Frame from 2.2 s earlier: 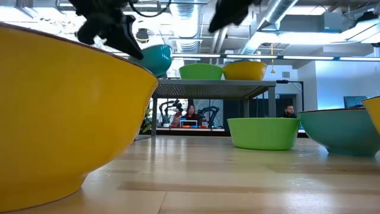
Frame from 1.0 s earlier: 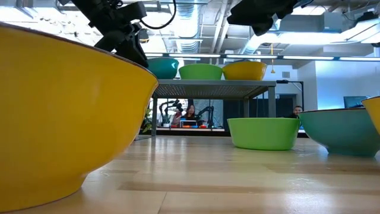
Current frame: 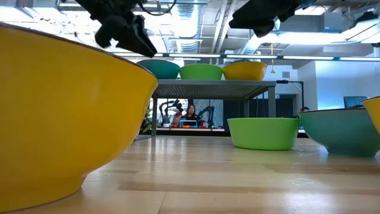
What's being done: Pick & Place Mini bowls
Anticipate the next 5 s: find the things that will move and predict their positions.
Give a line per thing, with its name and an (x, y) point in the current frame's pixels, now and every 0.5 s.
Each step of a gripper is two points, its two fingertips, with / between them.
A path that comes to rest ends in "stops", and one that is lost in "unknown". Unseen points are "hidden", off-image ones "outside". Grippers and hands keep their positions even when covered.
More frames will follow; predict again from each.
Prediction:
teal bowl with patterned interior: hidden hidden hidden hidden hidden hidden (41, 16) (140, 16) (157, 26) (159, 50) (156, 59)
robot's left gripper: (155, 51)/(152, 54) (147, 23)/(142, 21) (111, 53)/(102, 48) (17, 89)/outside outside outside (55, 39)/(53, 38) (151, 13)/(151, 12) (142, 29)/(142, 29) (146, 50)/(146, 50) (139, 60)/(139, 59)
robot's right gripper: (234, 17)/(230, 23) (241, 25)/(237, 32) (243, 23)/(239, 31) (242, 23)/(238, 31) (242, 23)/(238, 31) (242, 23)/(238, 30) (239, 17)/(235, 25) (236, 20)/(233, 28) (235, 19)/(232, 27) (236, 19)/(233, 27) (237, 26)/(234, 33)

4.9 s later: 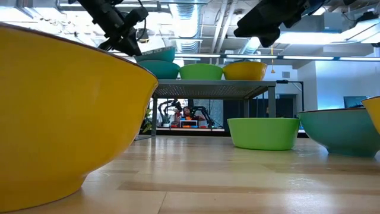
robot's left gripper: (140, 59)/(140, 58) (139, 60)/(139, 60) (141, 67)/(143, 66) (141, 64)/(144, 62) (137, 39)/(139, 36) (134, 9)/(133, 5) (109, 13)/(103, 8) (98, 26)/(92, 22) (91, 36)/(85, 32) stops
robot's right gripper: (238, 25)/(235, 32) (238, 28)/(234, 35) (238, 28)/(234, 35) (238, 28)/(235, 35) (240, 28)/(237, 35) (242, 25)/(238, 34) (246, 40)/(244, 50) (240, 65)/(240, 72) (246, 108)/(246, 111) (245, 121)/(247, 123) (249, 126)/(251, 128)

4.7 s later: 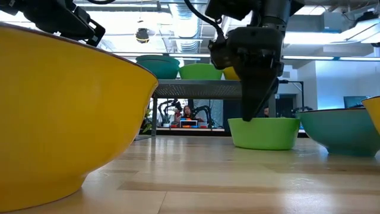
green bowl: (264, 133) (265, 133) (251, 125) (198, 25) (200, 36) (203, 52) (202, 55) (200, 66) (200, 67) stops
robot's right gripper: (245, 121)/(247, 123) (252, 129)/(255, 130) (248, 116)/(248, 116) outside (200, 32)/(200, 32) (201, 50)/(201, 50) (201, 53)/(201, 53) (198, 66)/(198, 66) (199, 65)/(199, 64) (198, 43)/(198, 43) (228, 10)/(228, 14)

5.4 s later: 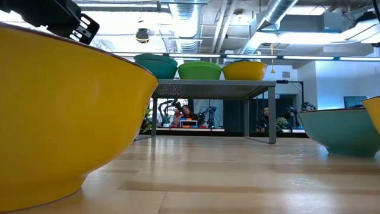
yellow bowl: (378, 118) (378, 118) (378, 118) (378, 118) (377, 118) (376, 118) (365, 68) (289, 16) (243, 13) (243, 30) (243, 46)
robot's left gripper: (77, 24)/(69, 19) (75, 34)/(67, 30) (81, 21)/(73, 16) (81, 20)/(74, 14) (83, 16)/(75, 11) (83, 14)/(76, 9) (84, 13)/(76, 7) (85, 10)/(77, 4) stops
robot's right gripper: outside outside outside outside outside outside outside (281, 32)/(281, 32) (247, 14)/(248, 15) (260, 41)/(261, 41) (259, 49)/(260, 49)

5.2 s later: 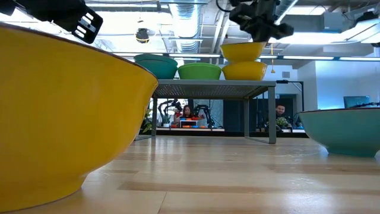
yellow bowl: (243, 53) (243, 58) (244, 60) (243, 63) (243, 66) stops
robot's left gripper: (85, 9)/(78, 4) (85, 10)/(77, 4) (85, 10)/(77, 4) (85, 10)/(77, 4) (85, 10)/(77, 4) (85, 10)/(77, 4) (85, 10)/(77, 4) (85, 10)/(77, 4) (74, 35)/(67, 29) outside outside
robot's right gripper: (256, 54)/(257, 54) (256, 61)/(257, 62) (257, 61)/(258, 61) (255, 62)/(255, 62) (252, 68)/(252, 68) (255, 67)/(258, 68) (256, 64)/(260, 66) (241, 36)/(244, 39) (244, 3)/(245, 8) outside (311, 23)/(300, 35)

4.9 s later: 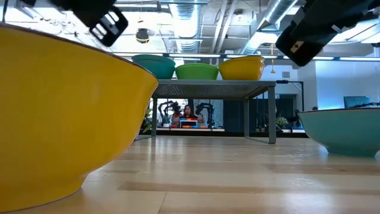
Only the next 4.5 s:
teal bowl with dark rim: (347, 131) (347, 131) (347, 131) (343, 131) (343, 131) (332, 108) (259, 73) (199, 60) (183, 59) (173, 52)
robot's left gripper: outside outside outside outside outside outside outside (164, 27)/(146, 27) (161, 44)/(145, 44) (154, 46)/(144, 47)
robot's right gripper: (304, 23)/(295, 35) (342, 28)/(327, 40) (362, 84)/(358, 91) outside/(377, 113) (364, 129)/(357, 127) (355, 132)/(353, 131) (262, 65)/(261, 65) (210, 69)/(208, 68) (202, 69)/(199, 68) (194, 64)/(190, 63)

